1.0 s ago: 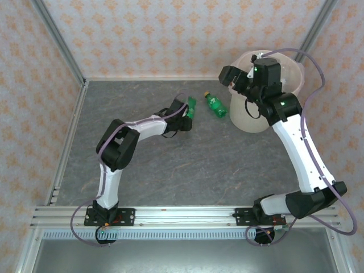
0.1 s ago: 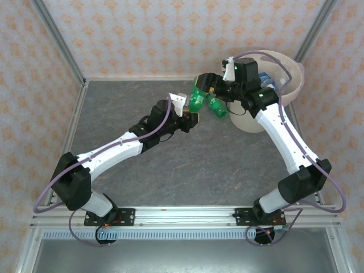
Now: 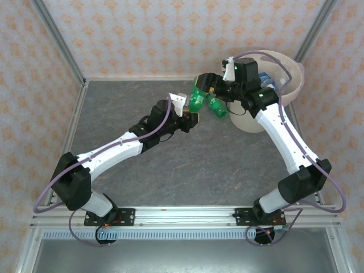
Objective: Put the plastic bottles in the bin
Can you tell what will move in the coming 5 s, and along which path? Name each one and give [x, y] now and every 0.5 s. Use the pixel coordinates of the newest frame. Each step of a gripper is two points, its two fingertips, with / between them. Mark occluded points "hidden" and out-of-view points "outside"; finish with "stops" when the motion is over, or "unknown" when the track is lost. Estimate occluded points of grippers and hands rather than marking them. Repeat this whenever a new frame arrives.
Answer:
green plastic bottle: [197, 97] [206, 93] [228, 77] [260, 64] [261, 68] [254, 67] stops
robot's left gripper: [193, 113]/[198, 114] [199, 112]/[204, 114] [187, 104]/[205, 110] [172, 104]/[191, 108] [163, 106]/[183, 109] [162, 108]/[182, 110] [151, 107]/[170, 103] [145, 108]/[163, 103] [137, 114]/[155, 109] [134, 118]/[152, 113] [137, 119]/[155, 114]
robot's right gripper: [197, 83]/[210, 89] [194, 91]/[204, 95] [210, 73]/[219, 78] [263, 53]/[271, 62] [268, 53]/[275, 66] [270, 44]/[282, 62] [222, 48]/[245, 55] [188, 82]/[209, 79] [192, 99]/[210, 95] [204, 103]/[222, 99] [203, 108]/[218, 105]

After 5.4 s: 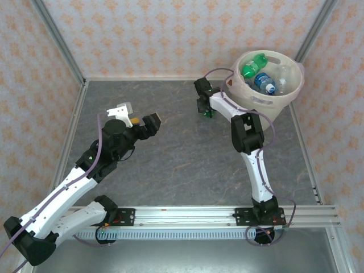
green plastic bottle: [209, 104] [205, 95] [211, 66] [262, 59] [265, 79] [262, 82] hidden [262, 82] stops
robot's left gripper: [138, 119]/[156, 114] [137, 115]/[156, 112] [137, 103]/[157, 102] [142, 103]/[161, 103] [141, 102]/[160, 103] [140, 102]/[160, 102] [129, 107]/[150, 102] [102, 132]/[124, 123] [87, 148]/[106, 138] [94, 135]/[113, 126] [99, 129]/[119, 123]
robot's right gripper: [203, 108]/[213, 107] [195, 97]/[205, 96] [208, 66]/[220, 67] [249, 61]/[262, 66] [264, 69]/[278, 78] [261, 67]/[280, 80] [232, 80]/[254, 85] [223, 124]/[243, 126] [255, 132]/[275, 141] [253, 128]/[272, 135] [249, 123]/[268, 129]

